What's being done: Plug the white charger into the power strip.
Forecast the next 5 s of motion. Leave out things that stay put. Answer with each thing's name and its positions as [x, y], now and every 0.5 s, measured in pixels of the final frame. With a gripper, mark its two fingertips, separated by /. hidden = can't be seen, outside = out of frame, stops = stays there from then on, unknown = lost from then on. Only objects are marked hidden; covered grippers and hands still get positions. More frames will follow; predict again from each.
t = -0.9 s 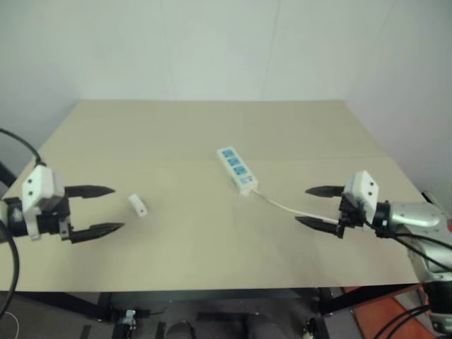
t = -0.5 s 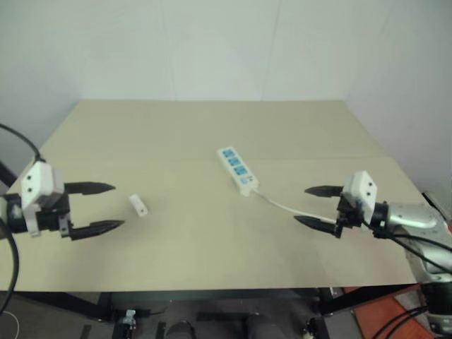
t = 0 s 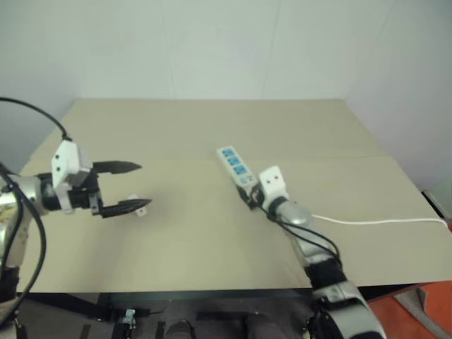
white power strip with blue sockets: [237, 170] [234, 168] [224, 176] [209, 221] [203, 237] [203, 235] [202, 232] [201, 230] [201, 228] [198, 233] [197, 233]
white charger: [138, 205] [133, 207] [132, 207] [132, 207] [134, 207] [135, 207] hidden hidden [173, 184] [208, 162] [208, 182]
left gripper: [142, 167]/[152, 201] [146, 171]/[155, 205] [136, 169]/[144, 203] [139, 176]/[129, 209] [146, 190]/[126, 214] [146, 198]/[124, 220] [147, 201]/[130, 219] [141, 204]/[133, 213] [177, 181]/[172, 192] [215, 150]/[220, 165] [215, 169]/[220, 183]
right gripper: [253, 178]/[236, 185] [249, 175]/[232, 181] [246, 180]/[231, 195] [234, 211]/[228, 237] [228, 222]/[225, 250] [228, 220]/[224, 248] [228, 219]/[223, 246] [228, 218]/[222, 244] [228, 216]/[222, 243] [224, 219]/[220, 246] [222, 219]/[218, 246]

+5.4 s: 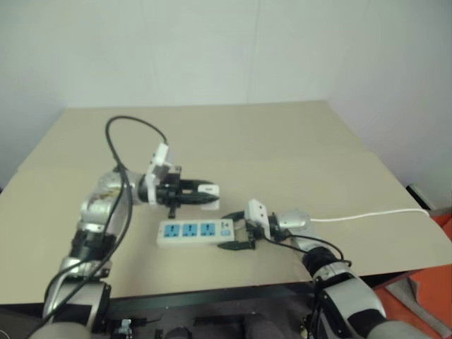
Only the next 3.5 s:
white power strip with blue sockets: [196, 232] [196, 232] [196, 232] [196, 232] [196, 232] [196, 232] [198, 232] [205, 232]
white charger: [209, 197] [211, 215] [210, 223] [208, 225] [206, 227] [206, 228] [210, 228] [216, 228]
left gripper: [215, 184]/[220, 198] [217, 205]/[222, 217] [217, 213]/[221, 225] [215, 216]/[218, 228] [212, 219]/[216, 231] [204, 215]/[206, 236] [187, 190]/[189, 218] [166, 172]/[170, 198]
right gripper: [220, 218]/[217, 246] [220, 218]/[217, 246] [220, 218]/[217, 246] [220, 219]/[216, 246] [220, 219]/[216, 246] [220, 219]/[217, 246] [226, 219]/[223, 247] [248, 220]/[246, 247]

